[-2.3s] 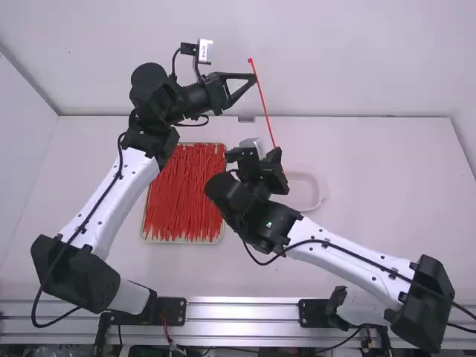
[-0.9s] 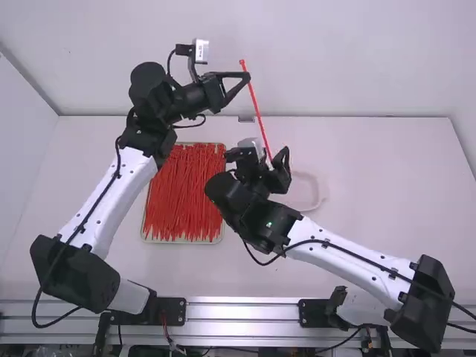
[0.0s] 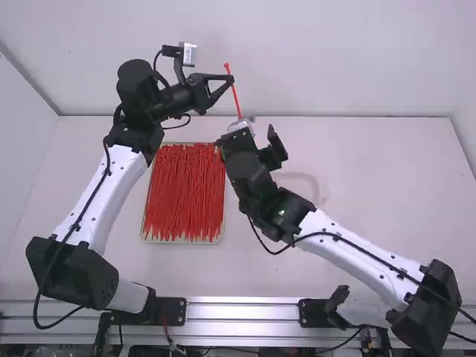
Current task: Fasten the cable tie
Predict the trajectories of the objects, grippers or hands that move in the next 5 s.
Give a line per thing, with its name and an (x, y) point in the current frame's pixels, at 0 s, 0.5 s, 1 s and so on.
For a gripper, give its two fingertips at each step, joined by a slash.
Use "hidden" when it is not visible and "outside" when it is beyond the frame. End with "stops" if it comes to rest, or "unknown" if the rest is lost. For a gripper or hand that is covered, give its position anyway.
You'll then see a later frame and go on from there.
red cable tie: (239, 112) (232, 120) (231, 127) (231, 129) (231, 131) (232, 127) (234, 119) (234, 116) (238, 119) (242, 122) (243, 123)
robot's left gripper: (232, 78)/(232, 78) (226, 84)/(226, 84) (229, 96)/(229, 96) (231, 102)/(231, 102) (231, 105)/(231, 105) (231, 97)/(231, 97) (230, 88)/(230, 88) (227, 81)/(227, 81) (241, 89)/(241, 89) (241, 84)/(240, 90) (241, 81)/(240, 88)
robot's right gripper: (237, 139)/(270, 126) (242, 143)/(273, 122) (258, 139)/(281, 111) (268, 134)/(282, 101) (267, 129)/(278, 97) (255, 136)/(264, 102) (236, 150)/(243, 115) (235, 152)/(242, 118) (232, 144)/(235, 125) (234, 134)/(234, 134) (234, 135)/(234, 135)

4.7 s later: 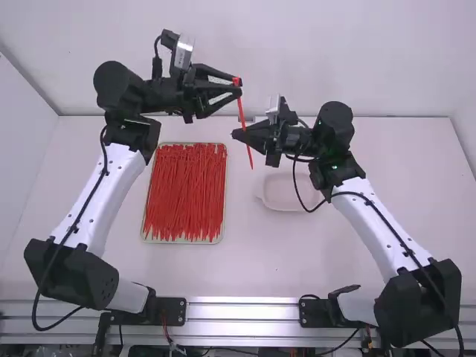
red cable tie: (243, 123) (243, 122) (243, 120) (244, 124) (240, 122) (234, 123) (228, 129) (228, 139) (228, 149) (234, 155) (239, 156)
robot's left gripper: (240, 81)/(240, 91) (240, 80)/(240, 87) (243, 82)/(243, 82) (244, 82)/(244, 82) (232, 78)/(232, 78) (240, 75)/(240, 75) (229, 82)/(229, 82) (230, 93)/(230, 93) (230, 99)/(230, 99) (233, 103)/(233, 103) (240, 104)/(240, 104)
robot's right gripper: (234, 135)/(234, 135) (234, 135)/(234, 135) (234, 134)/(234, 134) (232, 144)/(235, 124) (249, 130)/(264, 96) (245, 141)/(259, 107) (243, 162)/(250, 122) (248, 176)/(244, 142) (247, 185)/(242, 158) (240, 189)/(238, 170) (239, 186)/(237, 176)

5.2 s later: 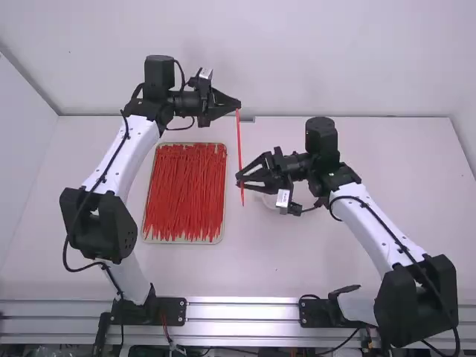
red cable tie: (239, 155) (241, 152) (241, 152) (241, 151) (241, 148) (243, 143) (242, 140) (240, 137) (240, 131) (239, 124) (238, 120)
robot's left gripper: (240, 104)/(240, 104) (240, 102)/(240, 102) (240, 103)/(240, 103) (240, 103)/(240, 103) (240, 103)/(240, 103) (240, 104)/(240, 104) (240, 104)/(240, 104) (241, 102)/(241, 102) (242, 90)/(242, 90) (243, 93)/(243, 93) (242, 100)/(242, 100)
robot's right gripper: (239, 184)/(238, 178) (240, 179)/(240, 178) (240, 179)/(240, 179) (240, 178)/(240, 178) (240, 171)/(240, 171) (245, 167)/(245, 167) (243, 170)/(243, 170) (239, 161)/(239, 161) (237, 135)/(237, 135) (236, 132)/(236, 132) (233, 135)/(233, 135)

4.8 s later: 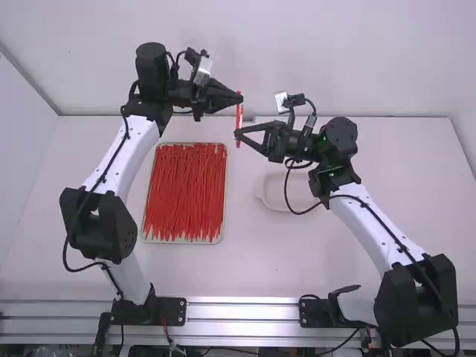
red cable tie: (239, 120) (236, 120) (242, 120) (244, 119) (245, 118) (245, 118) stops
robot's left gripper: (243, 98)/(243, 98) (242, 98)/(242, 98) (251, 101)/(251, 101) (252, 100)/(252, 100) (252, 100)/(252, 100) (252, 99)/(252, 99) (253, 99)/(253, 99) (255, 99)/(255, 99) (255, 98)/(255, 98) (255, 100)/(255, 100) (256, 104)/(256, 104)
robot's right gripper: (236, 134)/(236, 134) (231, 134)/(231, 134) (235, 130)/(235, 130) (239, 127)/(239, 127) (241, 126)/(241, 126) (241, 125)/(241, 125) (241, 124)/(241, 124) (242, 124)/(242, 124) (242, 123)/(242, 123) (242, 123)/(242, 123) (247, 120)/(247, 120)

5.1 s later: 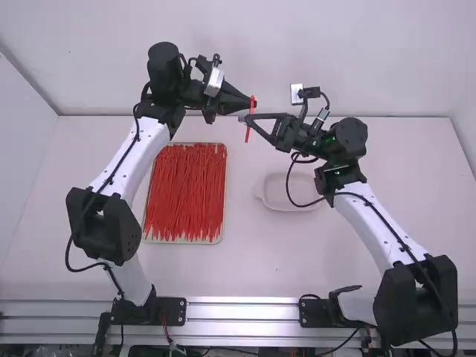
red cable tie: (249, 119) (254, 119) (256, 119) (258, 121) (258, 126) (260, 126) (261, 125) (262, 124) (260, 120) (257, 120) (251, 118)
robot's left gripper: (256, 104)/(256, 104) (262, 108)/(262, 108) (263, 108)/(263, 108) (264, 108)/(264, 108) (266, 114)/(266, 114) (266, 115)/(266, 115) (269, 116)/(269, 116) (270, 110)/(270, 110) (266, 103)/(266, 103) (265, 104)/(265, 104) (254, 98)/(254, 98)
robot's right gripper: (248, 119)/(248, 119) (252, 114)/(252, 114) (255, 113)/(255, 113) (259, 113)/(259, 113) (261, 113)/(261, 113) (262, 113)/(262, 113) (267, 111)/(267, 111) (260, 117)/(260, 117) (258, 118)/(258, 118) (251, 122)/(251, 122) (248, 127)/(248, 127)

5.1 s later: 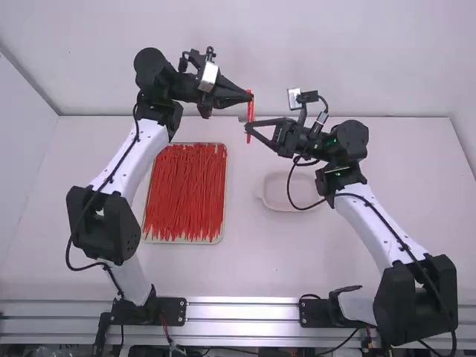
robot's right gripper: (246, 127)/(246, 127) (246, 126)/(246, 126) (246, 124)/(246, 124) (248, 123)/(248, 123) (248, 122)/(248, 122) (248, 122)/(248, 122) (246, 122)/(246, 122) (246, 122)/(246, 122) (246, 121)/(246, 121) (247, 119)/(247, 119) (253, 114)/(253, 114)

